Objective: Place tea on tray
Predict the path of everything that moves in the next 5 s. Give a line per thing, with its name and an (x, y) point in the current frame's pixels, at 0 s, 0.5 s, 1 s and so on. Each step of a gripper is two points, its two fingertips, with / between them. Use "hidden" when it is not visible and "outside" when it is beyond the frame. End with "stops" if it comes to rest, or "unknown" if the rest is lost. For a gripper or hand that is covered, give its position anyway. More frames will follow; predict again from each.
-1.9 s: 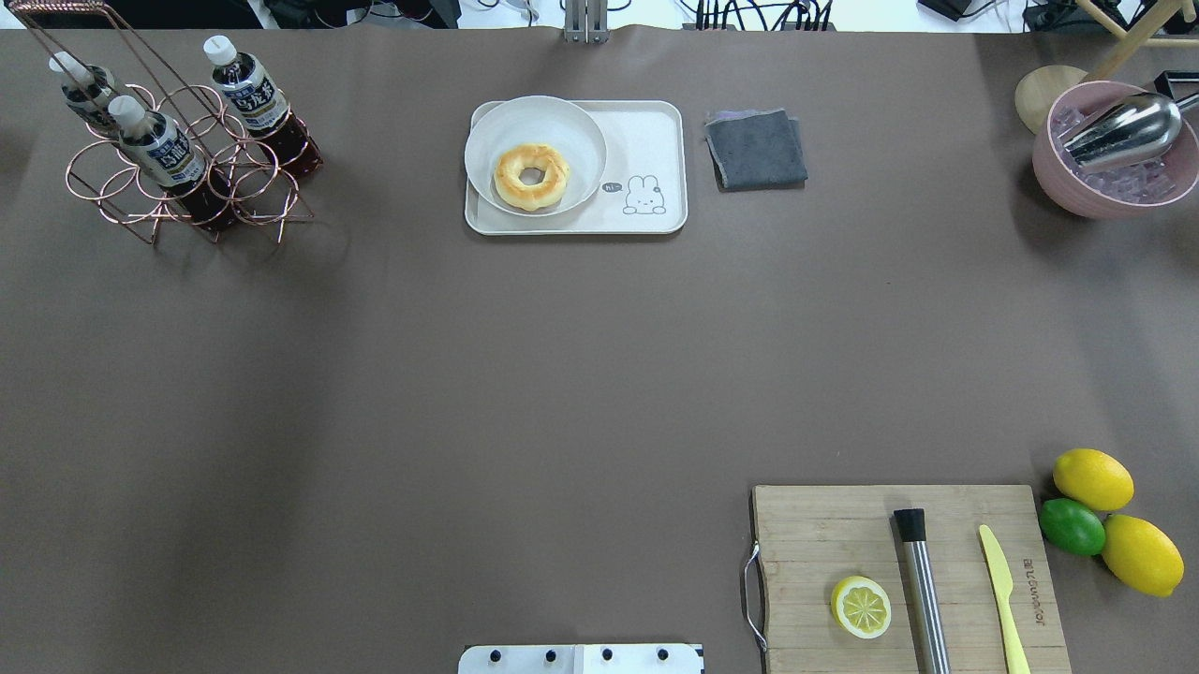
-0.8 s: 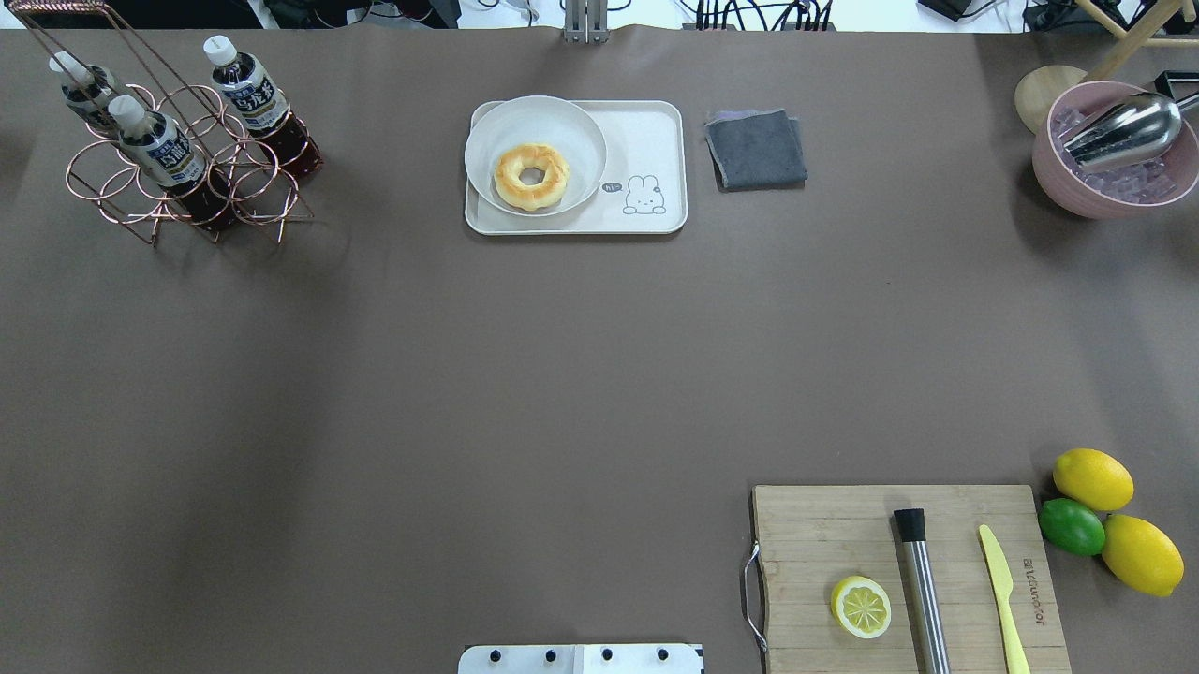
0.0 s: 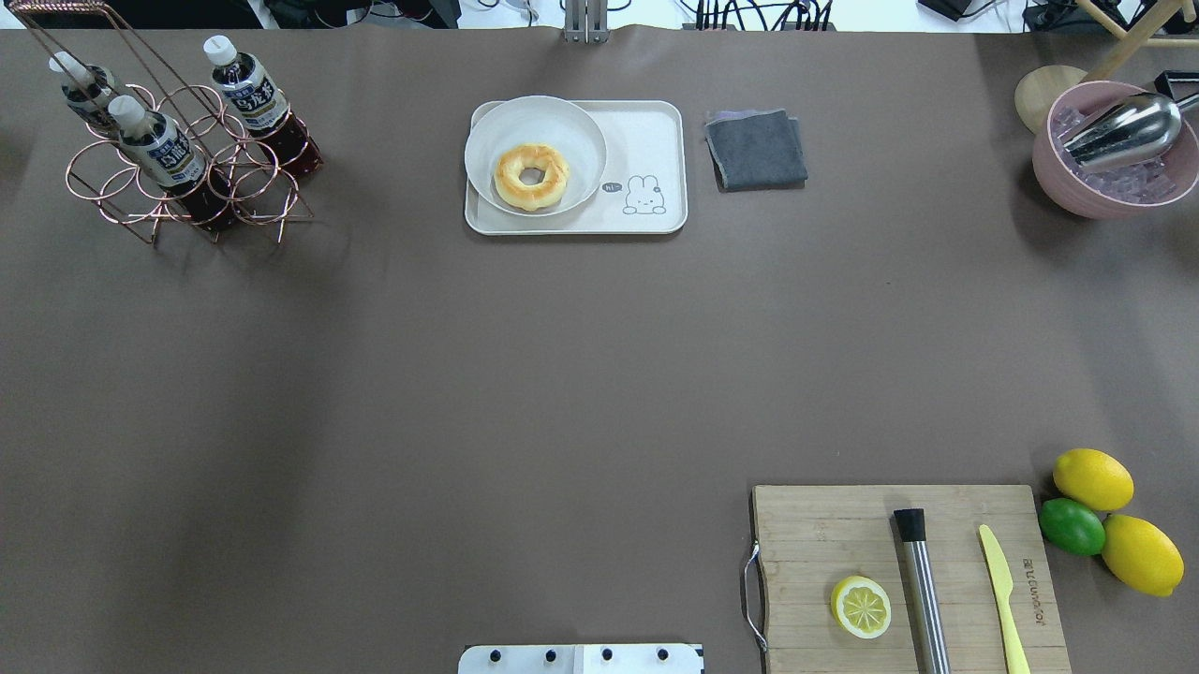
robot's left gripper: outside outside outside outside outside outside outside outside/(9, 185) (20, 177)/(97, 182) (61, 128)/(146, 133) (72, 126)/(154, 137)

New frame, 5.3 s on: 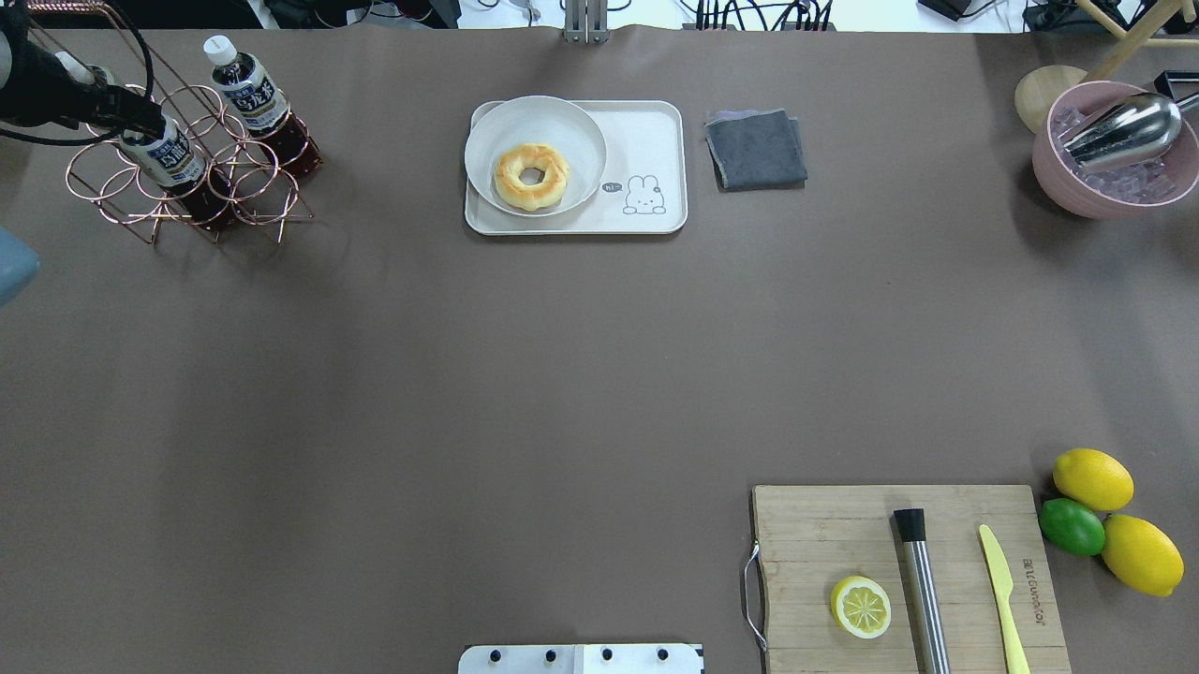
tea bottle with white cap: (176, 167) (176, 167) (176, 167) (165, 154) (153, 140) (121, 114) (90, 95) (160, 151) (296, 220) (426, 269) (515, 308)
robot's left gripper: (86, 120)/(164, 131) (98, 108)/(171, 119) (94, 106)/(165, 117) (118, 111)/(151, 116) (97, 82)/(126, 85) (40, 32)/(70, 33) outside (59, 66)/(94, 63) (224, 167)/(261, 162) (361, 193)/(397, 186) (490, 275)/(525, 269)

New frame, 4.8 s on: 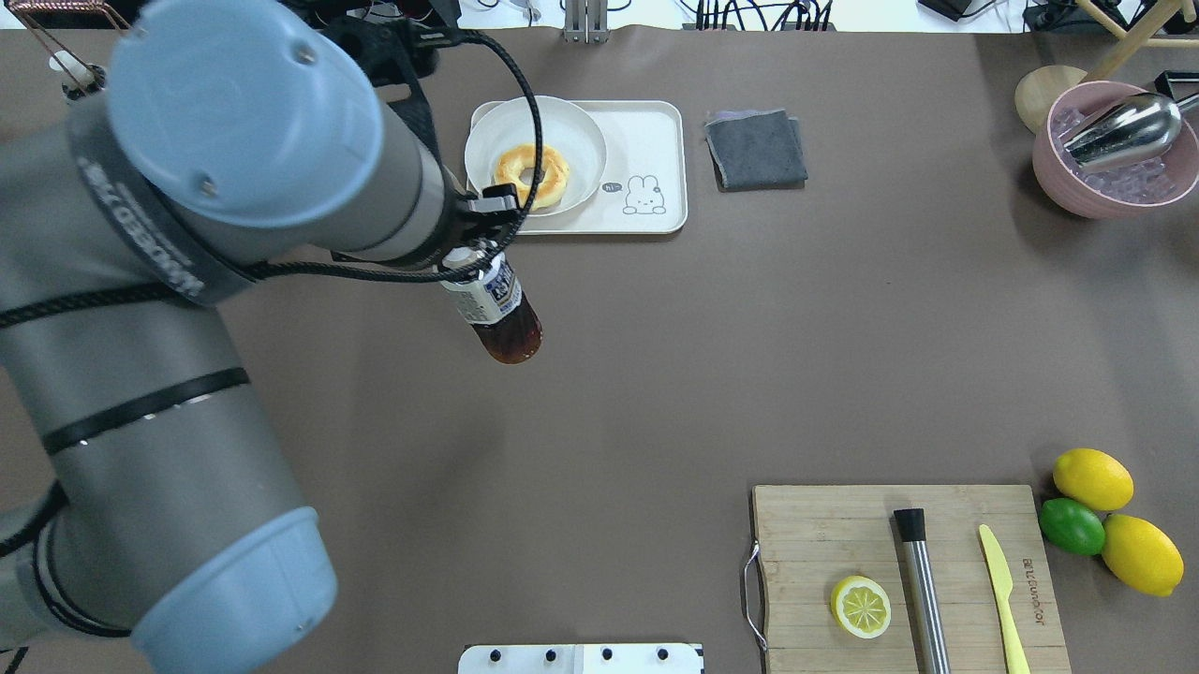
tea bottle with white cap: (493, 300) (542, 319) (579, 330) hidden hidden hidden (579, 343) stops
robot's left gripper: (440, 246)/(476, 239) (516, 284)/(550, 279) (549, 295)/(581, 291) (550, 310)/(581, 307) (542, 311)/(582, 307) (520, 303)/(611, 297) (448, 261)/(539, 264) (323, 209)/(409, 221) (89, 211)/(177, 235) outside outside
robot's right gripper: outside outside outside outside outside outside outside outside outside (1035, 191)/(1112, 200) (815, 216)/(903, 225)

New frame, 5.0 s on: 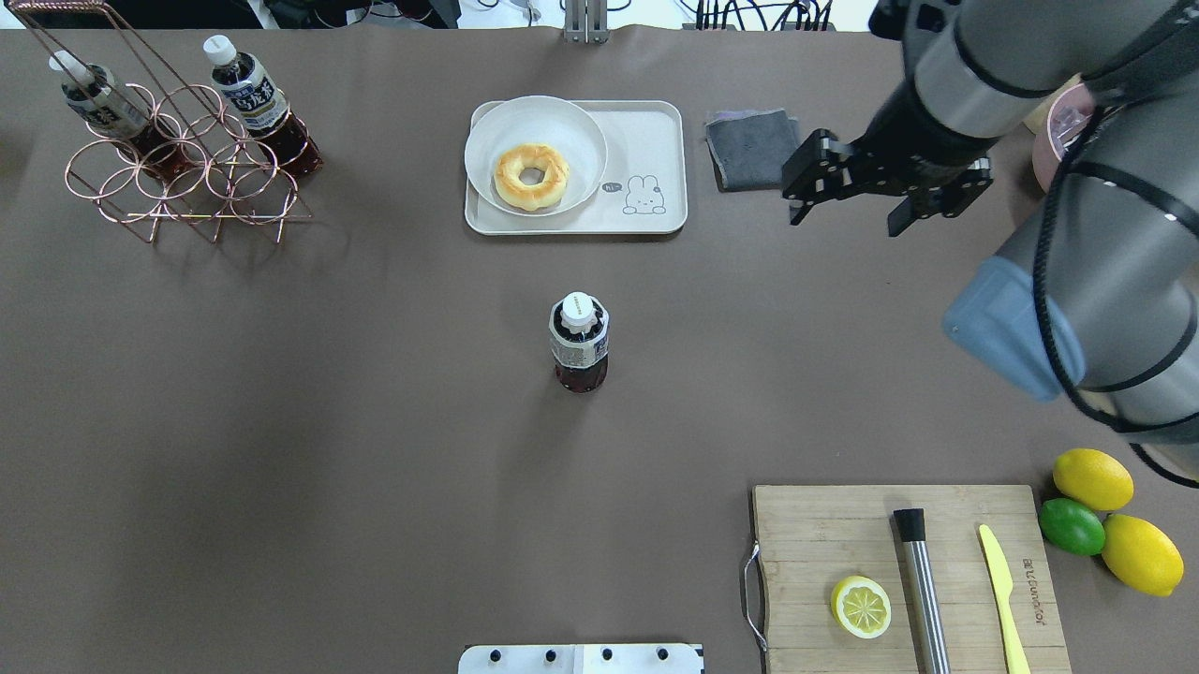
tea bottle with white cap: (579, 343) (579, 343) (579, 343) (579, 343) (579, 343) (579, 343) (579, 343) (580, 344) (585, 315) (611, 248) (644, 172)
robot's right gripper: (797, 219)/(886, 229) (655, 286)/(749, 293) (583, 314)/(675, 317) (545, 323)/(635, 324) (536, 314)/(618, 315) (549, 313)/(605, 315) (549, 313)/(605, 315) (560, 315)/(591, 316) (562, 294)/(592, 296) (559, 201)/(591, 205) (620, 110)/(650, 113)

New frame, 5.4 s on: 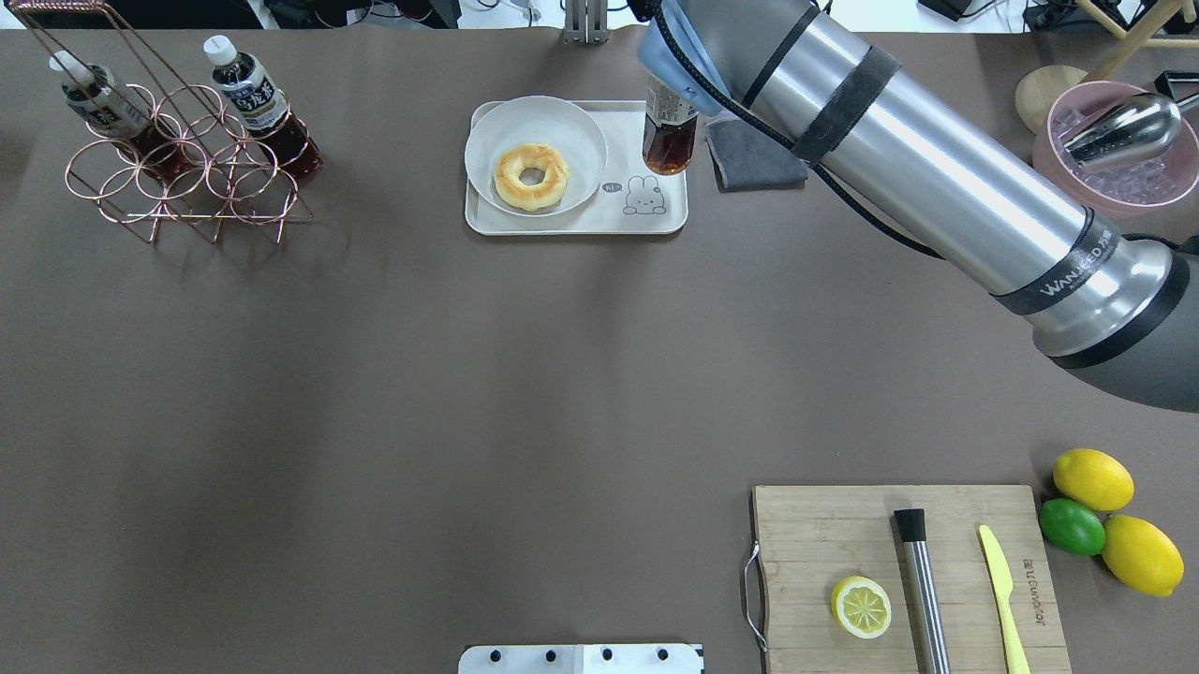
robot's right gripper: (659, 49)/(687, 51) (643, 54)/(670, 55) (635, 72)/(661, 72) (629, 79)/(661, 80) (602, 58)/(682, 62) (647, 96)/(740, 99) (897, 193)/(987, 171) (1148, 215)/outside outside outside outside

